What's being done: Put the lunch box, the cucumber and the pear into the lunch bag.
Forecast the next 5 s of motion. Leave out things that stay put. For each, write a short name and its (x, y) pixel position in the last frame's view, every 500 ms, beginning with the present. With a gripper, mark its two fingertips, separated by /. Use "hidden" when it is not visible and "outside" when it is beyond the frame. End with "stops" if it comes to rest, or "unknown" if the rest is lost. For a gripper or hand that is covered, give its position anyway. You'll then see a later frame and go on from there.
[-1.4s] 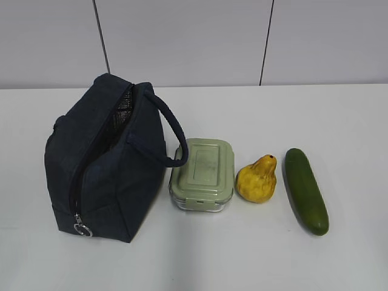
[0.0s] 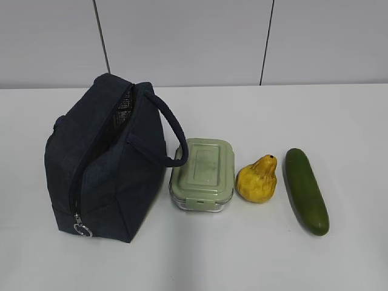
robot's left gripper: outside outside outside (30, 81)/(43, 78) (65, 58)/(76, 50) (68, 92)/(78, 88) (54, 104)/(65, 102) (68, 119)/(79, 119) (57, 103)/(68, 102) (60, 128)/(71, 129) (64, 150)/(72, 151)
robot's right gripper: outside outside outside (387, 175)/outside (345, 150)/(369, 154) (351, 153)/(373, 158) (348, 164)/(369, 169) (337, 171)/(357, 175) (334, 173)/(354, 177) (330, 168)/(349, 173) (327, 166)/(346, 171)

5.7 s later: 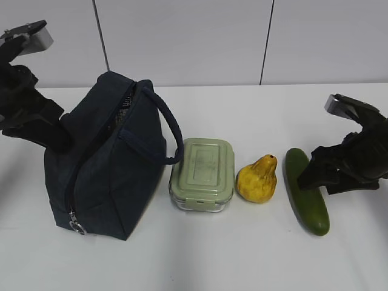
navy lunch bag: (107, 157) (107, 156) (107, 156) (108, 156) (109, 156) (115, 155) (121, 153) (116, 154) (111, 154) stops
green-lidded lunch box: (202, 175) (202, 175) (202, 175) (202, 175) (202, 175) (207, 175) (212, 175) stops
green cucumber: (306, 192) (307, 192) (307, 165) (187, 79) (109, 65) (127, 107) (150, 132) hidden hidden hidden hidden
robot's left gripper: (70, 147)/(70, 147) (70, 146)/(70, 146) (70, 146)/(70, 146) (71, 144)/(71, 144) (74, 142)/(74, 142) (75, 139)/(75, 139) (77, 137)/(77, 137) (77, 138)/(77, 138) stops
robot's right gripper: (299, 185)/(325, 188) (290, 188)/(314, 191) (293, 170)/(308, 173) (194, 40)/(209, 45) (91, 71)/(110, 76) (118, 125)/(136, 124) (142, 145)/(160, 141) (124, 123)/(156, 117) (203, 105)/(234, 95) (258, 125)/(288, 115) (261, 154)/(290, 143)

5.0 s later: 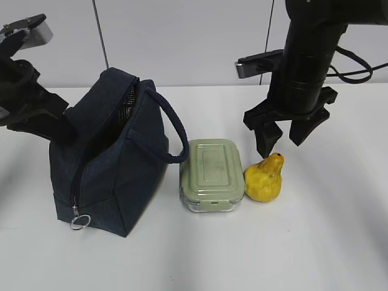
yellow pear: (264, 178) (264, 177) (258, 135) (249, 95) (165, 81) (116, 112) (108, 131) (101, 127) hidden hidden hidden
robot's right gripper: (261, 154)/(290, 143) (257, 172)/(283, 161) (268, 171)/(276, 167) (254, 83)/(262, 79) (170, 69)/(179, 64) (115, 101)/(125, 95) (105, 97)/(115, 91) (112, 127)/(120, 121) (102, 129)/(134, 107) (197, 89)/(225, 81) (235, 148)/(258, 154)

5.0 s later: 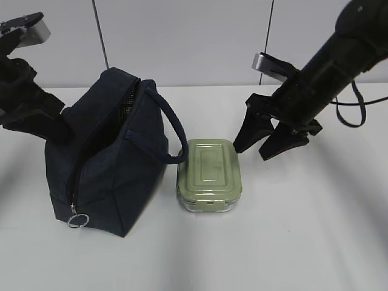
green-lidded lunch box: (210, 175) (210, 175) (210, 175) (211, 168) (212, 158) (210, 131) (206, 81) (205, 42) (203, 54) (198, 62) (168, 69)
robot's left gripper: (71, 139)/(71, 139) (71, 139)/(71, 139) (69, 140)/(69, 140) (69, 140)/(69, 140) (69, 140)/(69, 140) (68, 140)/(68, 140) (68, 140)/(68, 140) (67, 141)/(67, 141) (63, 135)/(63, 135) stops
robot's right gripper: (235, 148)/(258, 154) (225, 152)/(244, 160) (219, 161)/(237, 170) (223, 166)/(232, 171) (223, 166)/(232, 170) (229, 113)/(238, 117) (225, 35)/(235, 42) (225, 17)/(234, 25) (215, 28)/(225, 35) (235, 49)/(246, 53) (177, 43)/(190, 48)

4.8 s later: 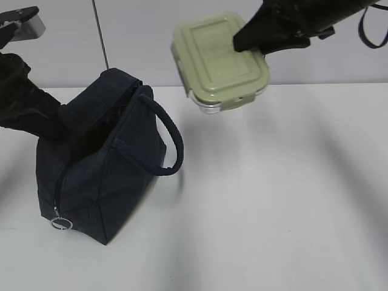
navy lunch bag: (101, 156) (105, 158) (115, 158) (118, 157) (117, 158) (117, 158) (117, 158) (119, 157) (129, 155) (147, 155) (155, 155)
green-lidded lunch box: (220, 62) (122, 83) (149, 121) (145, 136) (129, 145) (129, 148) (132, 147) (135, 148) (147, 147) (165, 143) (171, 140)
yellow pear: hidden hidden (99, 181) (97, 180) hidden (99, 182) (99, 182) (101, 182) (111, 180) (130, 178) (137, 178)
robot's left gripper: (64, 136)/(64, 136) (66, 135)/(66, 135) (69, 132)/(69, 132) (72, 132)/(73, 132) (79, 135)/(79, 135) (79, 135)/(79, 136) (79, 136)/(79, 136) (79, 136)/(79, 136) (84, 138)/(84, 138) (115, 136)/(115, 136) (109, 138)/(109, 138)
robot's right gripper: (229, 43)/(240, 47) (130, 64)/(144, 68) (170, 115)/(184, 114) (159, 127)/(173, 127) (131, 127)/(146, 127) (127, 110)/(159, 111) (170, 126)/(199, 126) (163, 154)/(176, 155) (199, 142)/(200, 142) (225, 142)/(226, 142) (200, 114)/(227, 112)

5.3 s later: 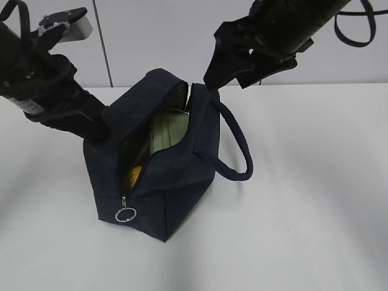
robot's left gripper: (106, 137)/(108, 138) (88, 100)/(112, 107) (57, 119)/(82, 132) (39, 128)/(65, 143) (42, 129)/(67, 143) (43, 129)/(67, 142) (43, 129)/(66, 142) (44, 130)/(65, 141) stops
robot's right gripper: (208, 85)/(236, 82) (176, 133)/(201, 129) (165, 230)/(180, 206) (156, 243)/(163, 229) (153, 245)/(160, 231) (153, 245)/(161, 230) (160, 223)/(168, 210) (167, 225)/(174, 210) (193, 223)/(203, 209) (189, 205)/(201, 192) (139, 274)/(156, 248)

